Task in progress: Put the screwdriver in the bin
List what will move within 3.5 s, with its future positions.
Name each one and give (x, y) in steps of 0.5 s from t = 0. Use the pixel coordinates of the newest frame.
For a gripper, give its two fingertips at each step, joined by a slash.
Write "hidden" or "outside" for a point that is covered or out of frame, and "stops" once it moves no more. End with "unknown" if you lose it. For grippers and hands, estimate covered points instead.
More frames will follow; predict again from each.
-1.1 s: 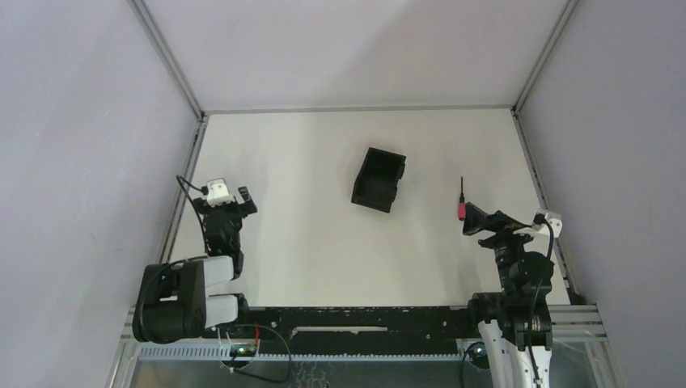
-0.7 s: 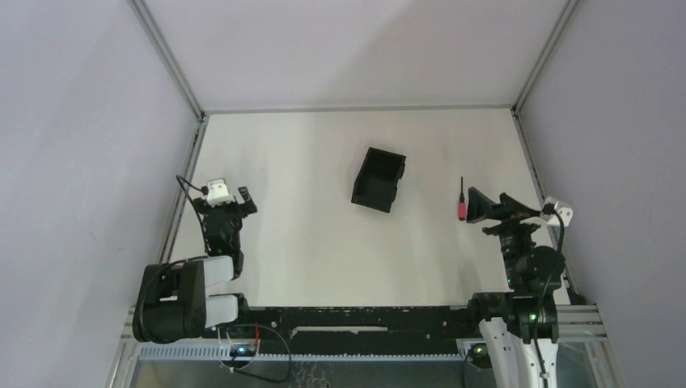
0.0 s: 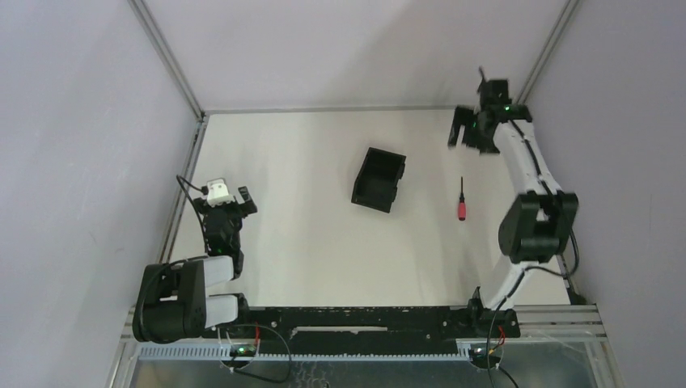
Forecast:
red-handled screwdriver: (462, 201) (466, 193) (476, 167) (445, 164) (386, 172) (381, 183) stops
right gripper: (451, 146)/(481, 152) (458, 195)/(475, 198) (473, 168)/(481, 169) (442, 165)/(449, 165) (383, 172)/(390, 169) (377, 183)/(384, 180) (378, 169)/(394, 167) (397, 182)/(418, 180)

